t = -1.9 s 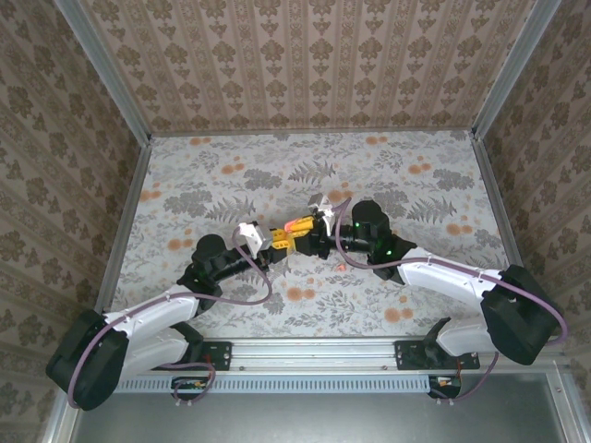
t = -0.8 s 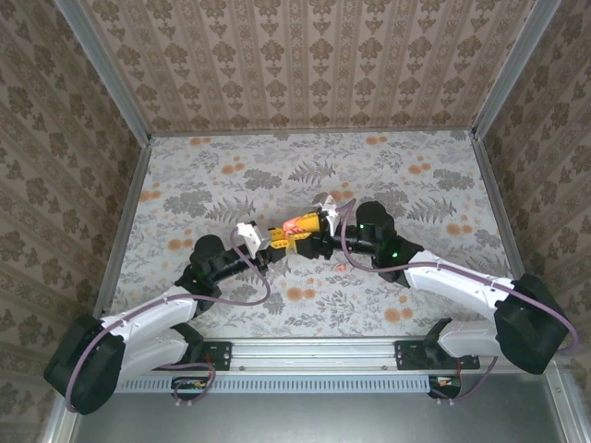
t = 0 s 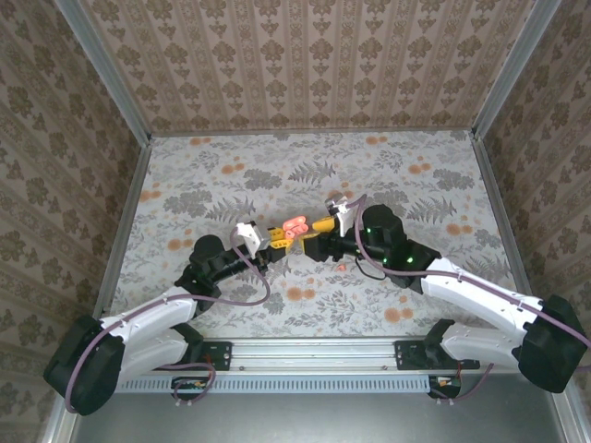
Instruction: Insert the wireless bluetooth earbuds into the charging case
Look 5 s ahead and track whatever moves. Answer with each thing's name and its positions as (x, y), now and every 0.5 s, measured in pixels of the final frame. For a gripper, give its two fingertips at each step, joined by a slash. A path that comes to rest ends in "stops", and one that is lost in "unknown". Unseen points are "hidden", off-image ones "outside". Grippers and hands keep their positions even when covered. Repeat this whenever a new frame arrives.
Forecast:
pink charging case: (295, 227) (295, 227) (294, 226) (293, 226) (294, 231) (293, 236) (291, 241) (289, 243) (286, 243) stops
pink earbud: (301, 229) (301, 228) (299, 228) hidden (300, 234) (298, 238) (296, 243) (293, 245) stops
robot's left gripper: (289, 235)/(291, 239) (289, 235)/(291, 239) (288, 235)/(290, 239) (288, 235)/(290, 239) (288, 238)/(290, 242) (287, 248)/(289, 251) (284, 250)/(286, 254) (282, 249)/(284, 253) stops
robot's right gripper: (300, 239)/(313, 227) (294, 237)/(308, 226) (293, 235)/(308, 224) (295, 230)/(311, 220) (312, 232)/(329, 223) (335, 252)/(352, 251) (341, 271)/(357, 272) (333, 272)/(348, 273) (322, 261)/(335, 262) (317, 257)/(330, 255) (320, 266)/(332, 261)

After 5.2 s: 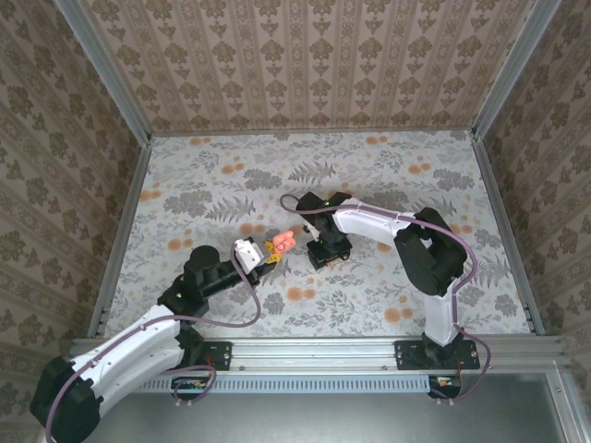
pink charging case: (284, 242) (284, 243) (284, 244) (284, 245) (291, 243) (296, 243) stops
pink earbud: (289, 243) (289, 244) (290, 245) (290, 246) (297, 245) (302, 245) (303, 245) (302, 245) (301, 245) hidden hidden
robot's left gripper: (277, 249)/(279, 253) (277, 250)/(279, 254) (277, 251)/(279, 254) (278, 251)/(280, 255) (285, 251)/(287, 254) (291, 251)/(292, 254) stops
robot's right gripper: (320, 266)/(332, 260) (321, 266)/(332, 260) (325, 265)/(331, 262) (325, 258)/(330, 256) (317, 235)/(321, 233) (307, 232)/(311, 228) (303, 236)/(306, 232) (300, 239)/(303, 234) (298, 239)/(301, 234) (296, 242)/(301, 233) (298, 239)/(306, 225)

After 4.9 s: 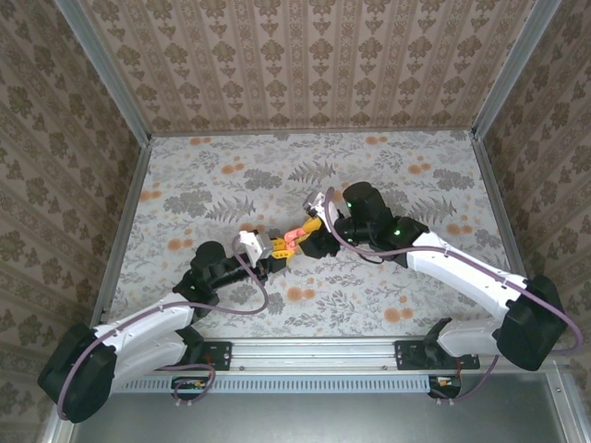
robot's right gripper: (297, 242)/(304, 228) (313, 231)/(324, 220) (310, 237)/(319, 228) (308, 237)/(317, 229) (310, 231)/(322, 222) (314, 239)/(324, 230) (310, 240)/(320, 232) (310, 238)/(320, 229) (313, 236)/(324, 226) (308, 242)/(318, 233) (308, 239)/(319, 230)

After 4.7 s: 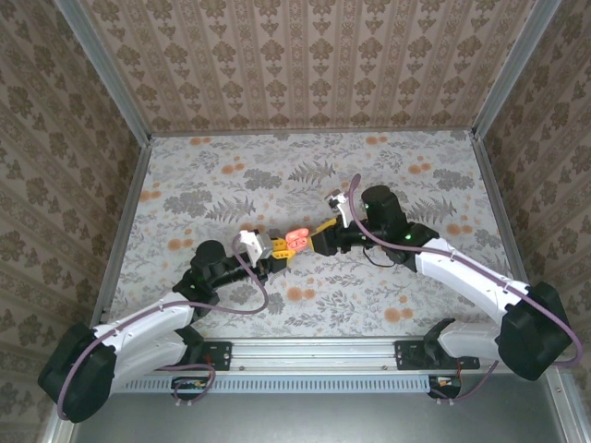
pink charging case: (297, 239) (297, 239) (298, 239) (305, 246) (312, 250) (315, 250) (318, 249) (319, 246) (323, 241) (329, 234) (335, 228)
pink earbud: (294, 245) (294, 245) (295, 245) (301, 251) (307, 254) (310, 254) (312, 254) hidden hidden hidden hidden
pink earbud: (303, 242) (303, 242) (304, 242) (311, 248) (317, 253) (321, 254) (323, 254) hidden hidden hidden hidden
robot's left gripper: (292, 247)/(293, 251) (291, 247)/(293, 251) (292, 247)/(293, 251) (297, 251)/(298, 256) (307, 257)/(307, 261) (308, 257)/(308, 262) (311, 255)/(311, 259) (311, 251)/(311, 256) (311, 235)/(313, 237) (320, 233)/(322, 232) (332, 230)/(334, 228)
robot's right gripper: (307, 240)/(317, 231) (309, 240)/(319, 231) (310, 236)/(320, 227) (325, 237)/(334, 221) (334, 264)/(343, 231) (323, 278)/(325, 247) (319, 276)/(318, 247) (325, 275)/(325, 245) (338, 243)/(355, 229) (356, 236)/(380, 232) (359, 240)/(382, 236)

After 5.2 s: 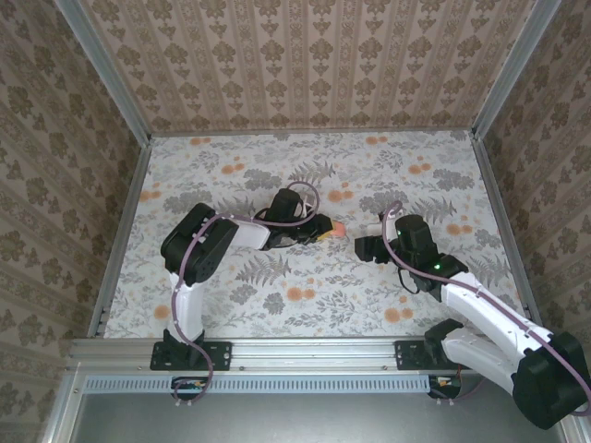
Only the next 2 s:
robot's left gripper: (331, 232)/(334, 229) (313, 238)/(324, 231) (231, 202)/(262, 197) (156, 244)/(189, 235) (174, 226)/(206, 223)
robot's right gripper: (358, 240)/(382, 236) (359, 239)/(384, 235) (382, 218)/(414, 218) (400, 216)/(433, 216) (393, 211)/(424, 210)

